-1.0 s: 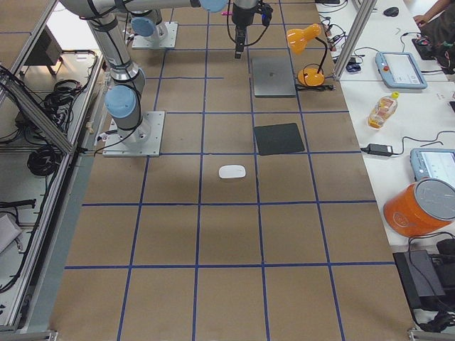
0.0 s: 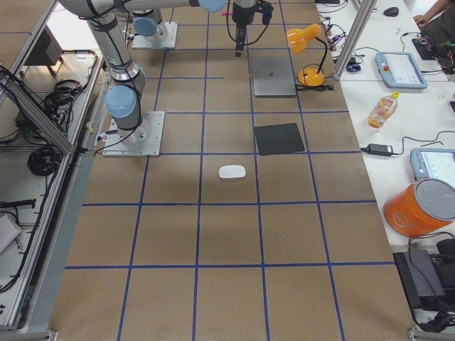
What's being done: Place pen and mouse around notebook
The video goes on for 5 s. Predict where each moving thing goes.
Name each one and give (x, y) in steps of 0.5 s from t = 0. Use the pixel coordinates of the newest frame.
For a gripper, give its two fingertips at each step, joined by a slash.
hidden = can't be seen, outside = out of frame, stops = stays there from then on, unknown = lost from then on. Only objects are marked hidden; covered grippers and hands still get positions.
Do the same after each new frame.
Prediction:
white computer mouse: (232, 171) (232, 171) (232, 171) (232, 171) (232, 171) (232, 171) (232, 171) (232, 171) (232, 171) (236, 169) (255, 157)
pink pen: (232, 13) hidden hidden (232, 13) (234, 14) (236, 15) (237, 20) (233, 42) (230, 61) (229, 72) hidden
left gripper: outside outside outside (234, 12)/(234, 16) (235, 13)/(236, 16) (236, 14)/(238, 17) (236, 19)/(239, 22) (232, 38)/(236, 40) (228, 56)/(234, 57) (227, 65)/(233, 67) (226, 52)/(234, 57)
right gripper: (238, 56)/(238, 51) (250, 93)/(250, 87) (257, 129)/(258, 122) (257, 166)/(257, 158) (252, 171)/(252, 163) (247, 176)/(247, 166) (242, 179)/(242, 169) (240, 179)/(240, 169) (238, 179)/(238, 169) (242, 176)/(241, 165) (262, 162)/(260, 153)

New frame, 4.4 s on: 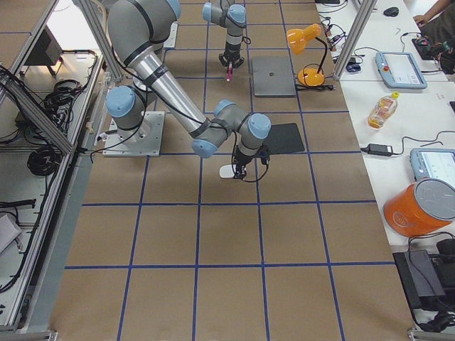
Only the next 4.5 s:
white computer mouse: (232, 171) (251, 159) (270, 147) (284, 137) (283, 136) stops
left gripper: (227, 67)/(233, 68) (226, 54)/(234, 59) (225, 41)/(235, 49) (225, 31)/(236, 42) outside outside outside outside outside outside
right gripper: (238, 178)/(238, 168) (258, 165)/(256, 155) (278, 151)/(275, 142) (293, 140)/(288, 132) (291, 138)/(288, 130) (289, 137)/(287, 128) (279, 118)/(278, 110) (261, 90)/(262, 84) (244, 77)/(244, 72) (230, 66)/(230, 61)

